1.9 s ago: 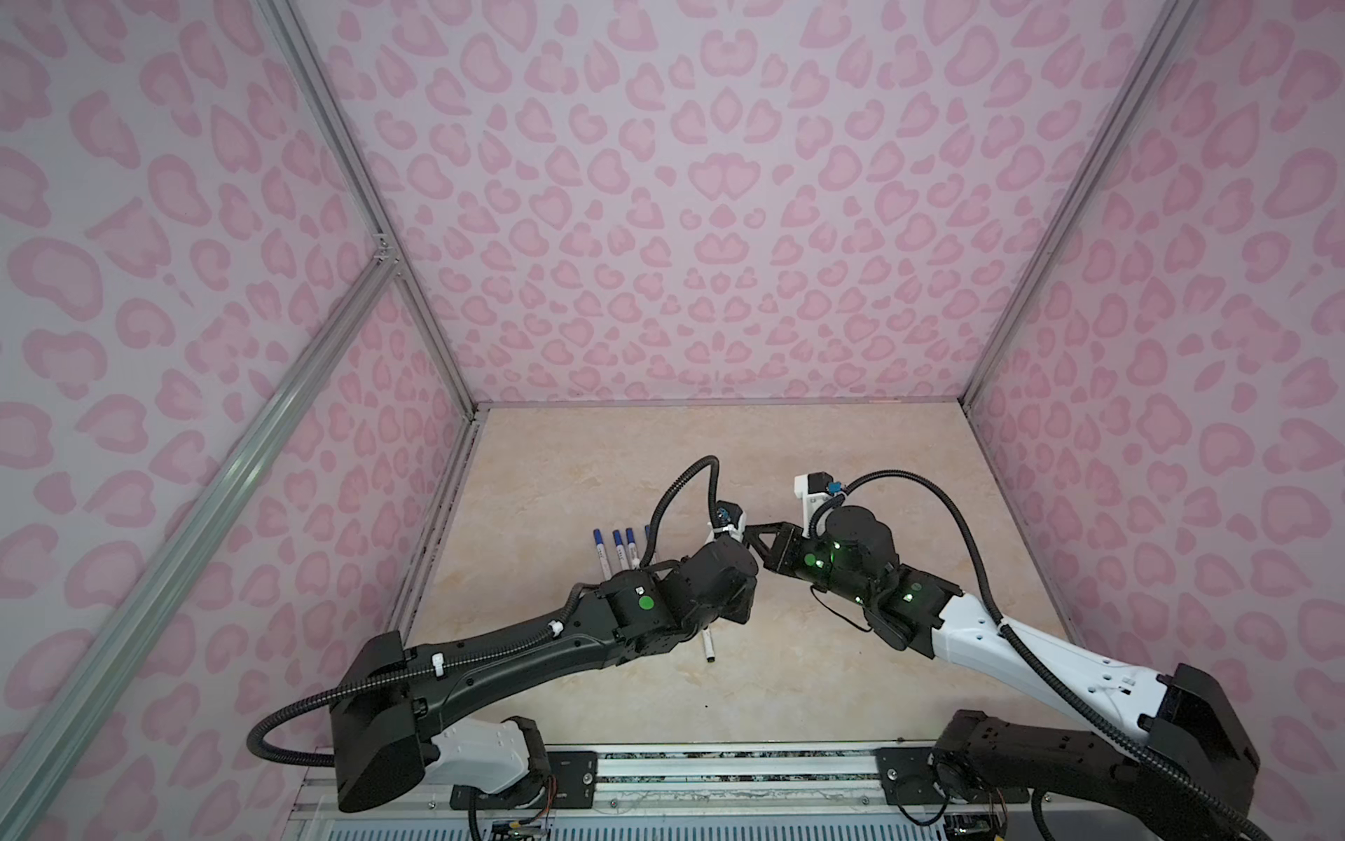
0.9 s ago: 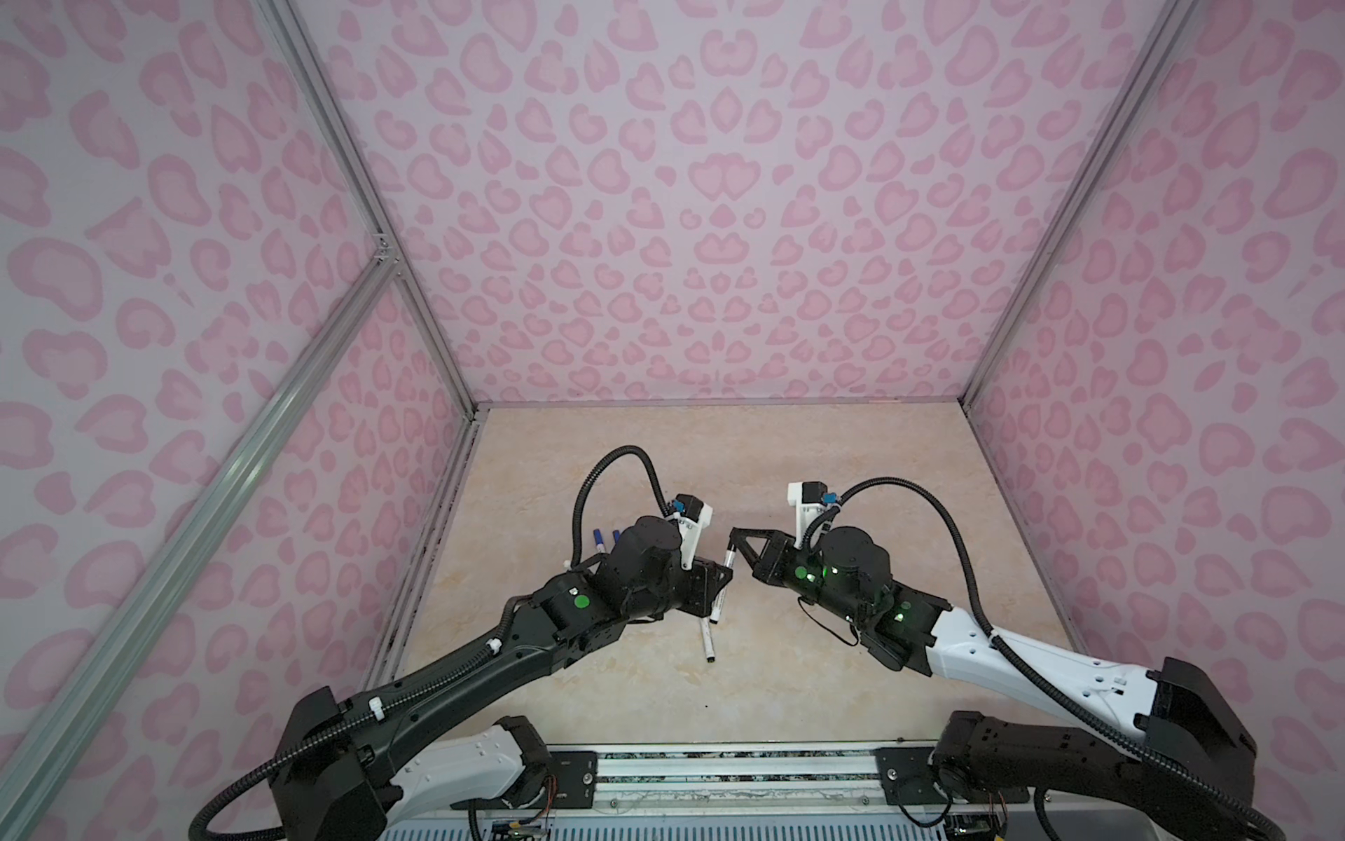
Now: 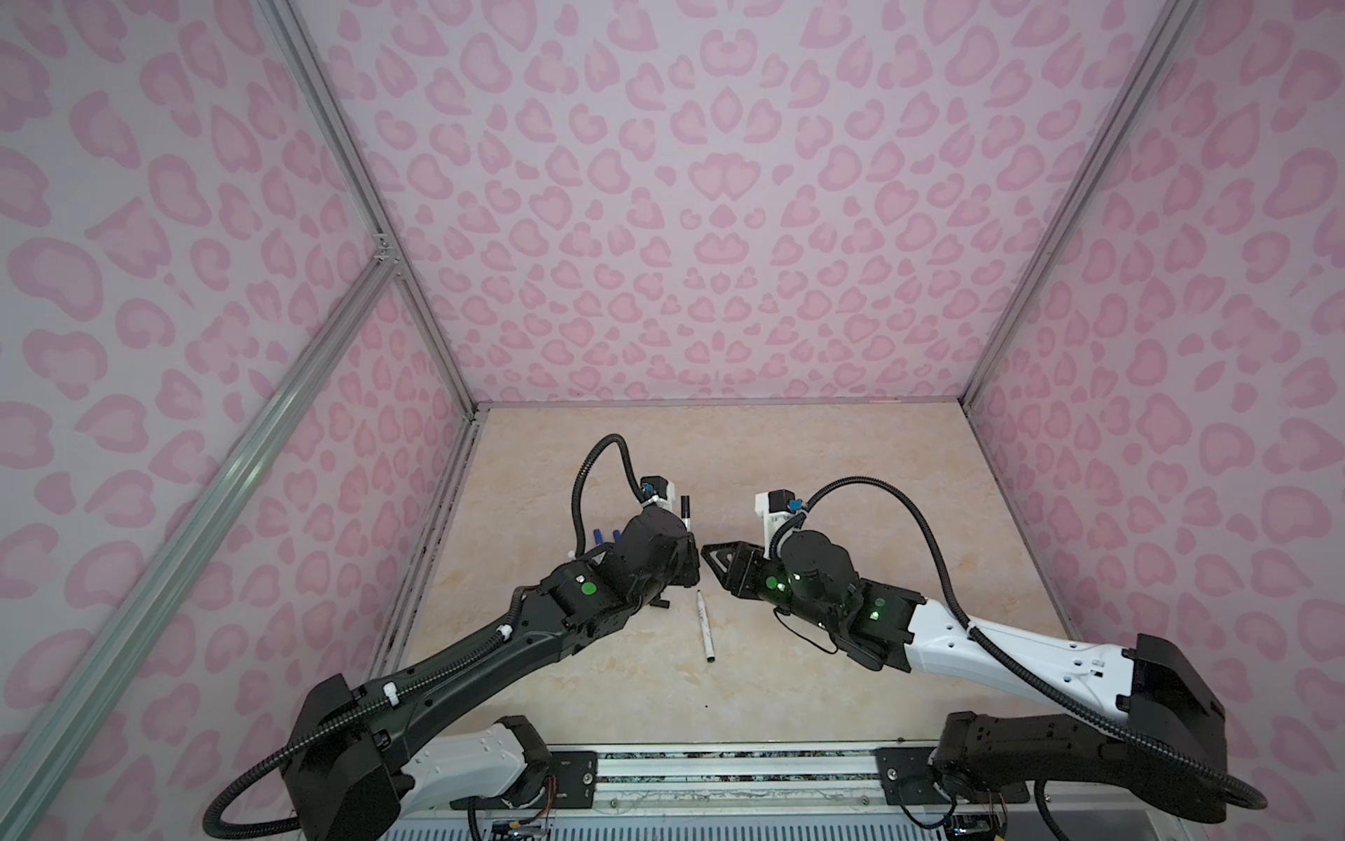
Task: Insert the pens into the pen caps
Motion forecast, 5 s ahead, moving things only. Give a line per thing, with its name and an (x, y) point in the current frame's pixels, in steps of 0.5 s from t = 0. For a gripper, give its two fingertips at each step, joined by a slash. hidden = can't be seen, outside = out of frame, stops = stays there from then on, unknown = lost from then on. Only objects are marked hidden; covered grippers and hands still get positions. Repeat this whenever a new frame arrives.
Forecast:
robot's left gripper: (687, 540)/(692, 540) (669, 545)/(675, 545) (676, 552)/(681, 551) (668, 559)/(688, 555) (683, 570)/(710, 566) (692, 614)/(718, 610) (699, 619)/(717, 617) (701, 617)/(715, 615) (703, 623)/(717, 621) (705, 619)/(708, 618) (615, 616)/(620, 615)
robot's right gripper: (704, 548)/(718, 551) (752, 538)/(773, 545) (765, 543)/(785, 548) (768, 543)/(788, 548) (785, 537)/(805, 543) (807, 537)/(827, 544) (806, 540)/(826, 547) (805, 540)/(825, 547) (806, 540)/(825, 547) (806, 539)/(827, 547) (745, 541)/(789, 539)

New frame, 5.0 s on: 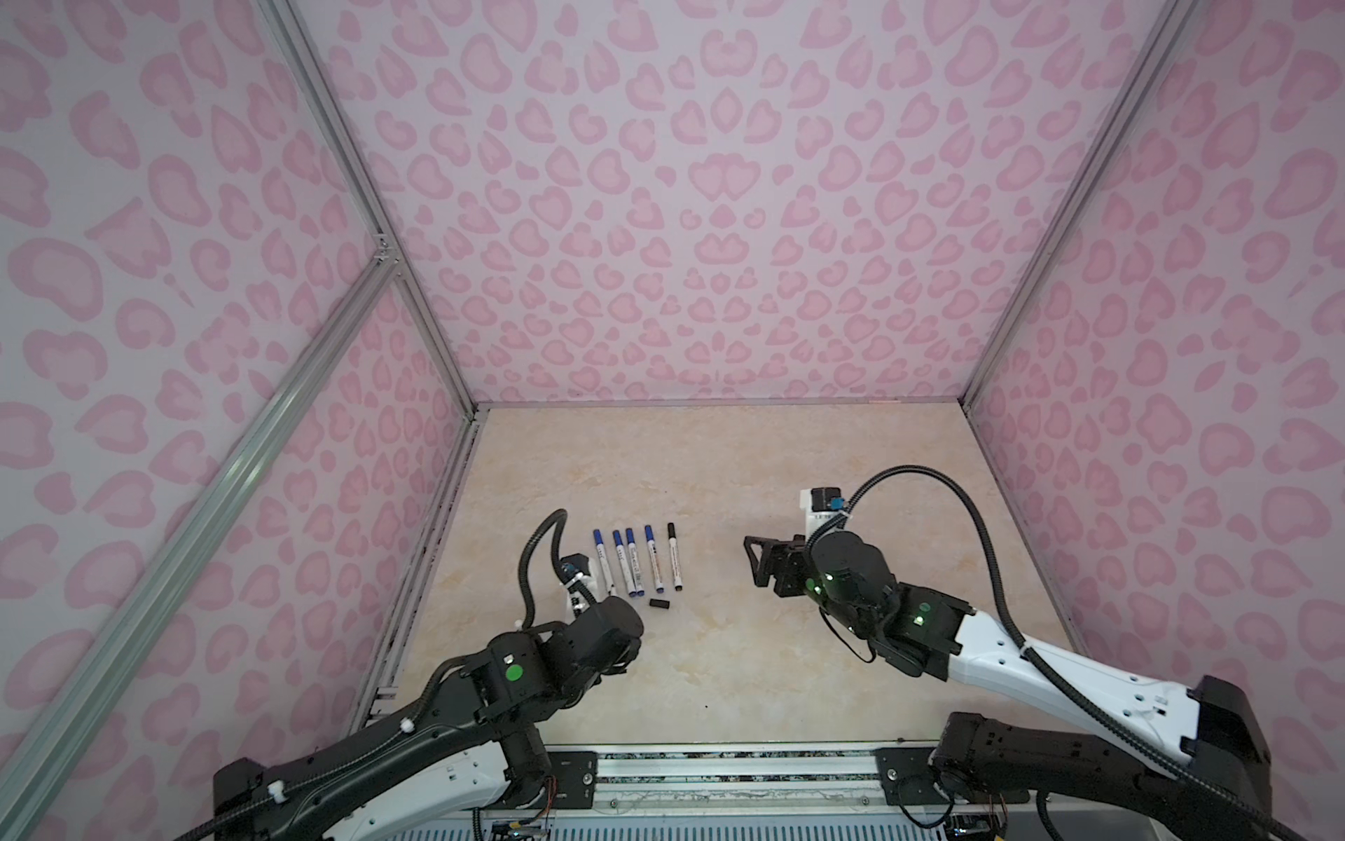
robot's left gripper: (615, 616)/(620, 615) (574, 639)/(579, 637) stops
robot's right gripper: (745, 541)/(789, 539) (645, 587)/(674, 572) (635, 611)/(661, 593) (641, 614)/(664, 596) (641, 612)/(658, 598) (648, 617)/(661, 606) (642, 609)/(650, 602) (643, 616)/(657, 604) stops

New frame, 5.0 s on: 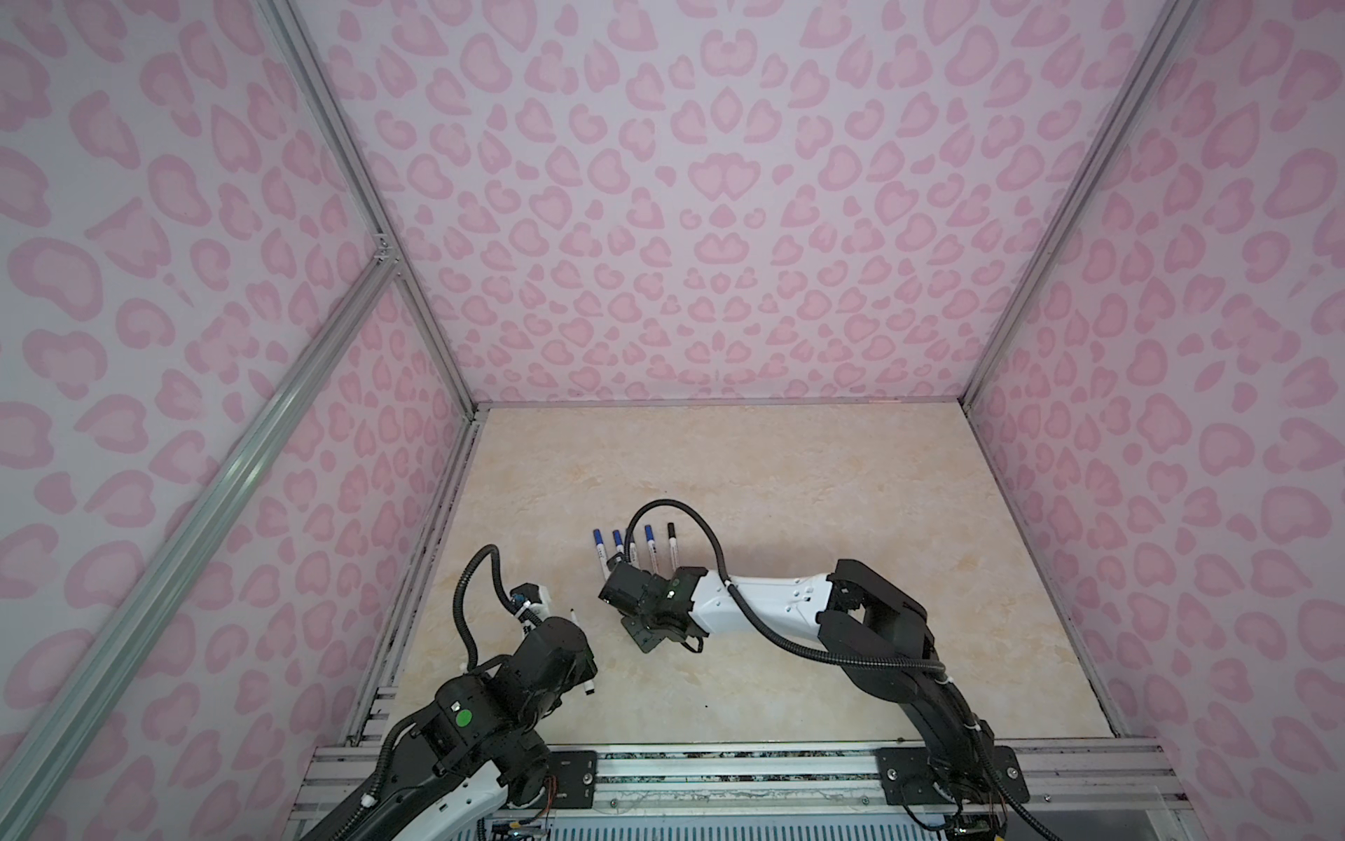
white pen with black tip: (582, 652) (649, 653) (716, 655) (772, 655) (802, 651) (789, 634) (781, 623) (780, 621) (780, 616) (780, 609) (780, 602)
black pen cap: hidden hidden hidden (833, 544) (855, 549) (820, 559) (799, 563) stops
robot's left gripper: (578, 639)/(583, 637) (586, 642)/(591, 640) (675, 651)/(679, 651) (790, 644)/(795, 646) (808, 641)/(813, 643) (790, 619)/(795, 620) (785, 609)/(790, 611) (784, 609)/(789, 610) (784, 605)/(789, 607) (782, 595)/(787, 597) (781, 583)/(786, 584)
robot's right gripper: (645, 621)/(654, 614) (674, 609)/(679, 606) (738, 549)/(743, 548) (842, 539)/(845, 541) (856, 544)/(858, 546) (808, 557)/(810, 558) (797, 558)/(799, 559) (794, 559)/(796, 560) stops

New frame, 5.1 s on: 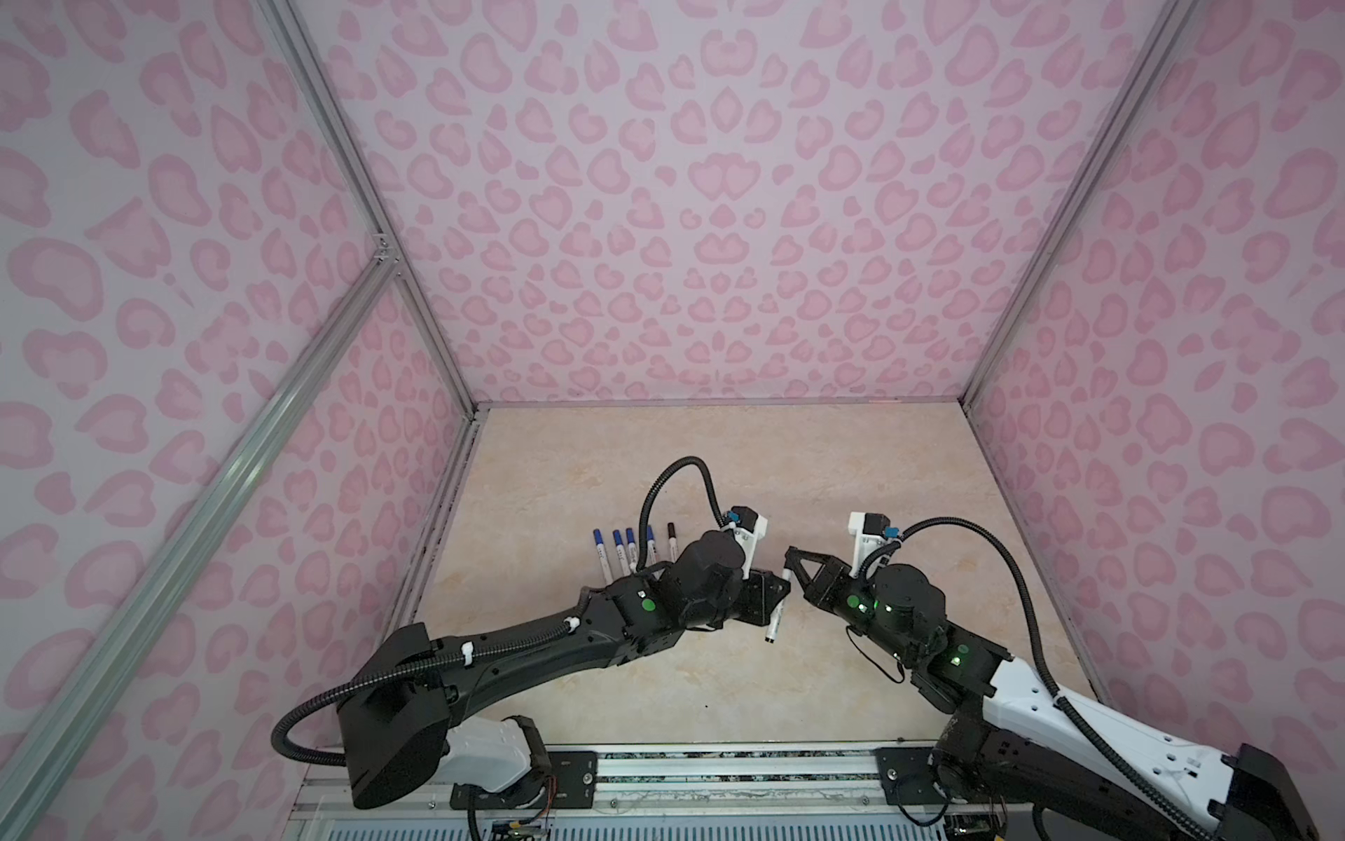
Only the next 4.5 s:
white pen with black tip: (780, 601) (773, 599) (750, 582) (727, 565) (708, 552) (702, 560) (697, 567) stops
black pen cap: (790, 557) (786, 555) (757, 539) (729, 524) (706, 511) hidden hidden hidden hidden (687, 542)
robot's left gripper: (781, 583)/(786, 584) (776, 578)/(780, 579) (762, 577)/(766, 578) (718, 543)/(722, 543) (709, 542)/(714, 542) (699, 564)/(704, 563) (698, 563)/(702, 563) (670, 519)/(717, 509) (476, 538)/(517, 516) (475, 559)/(514, 539)
robot's right gripper: (786, 555)/(789, 557) (782, 552)/(784, 553) (766, 554)/(768, 555) (735, 572)/(736, 572) (759, 560)/(779, 565) (778, 558)/(813, 565) (777, 554)/(821, 564) (848, 507)/(896, 529) (924, 510)/(983, 530) (899, 522)/(952, 532)

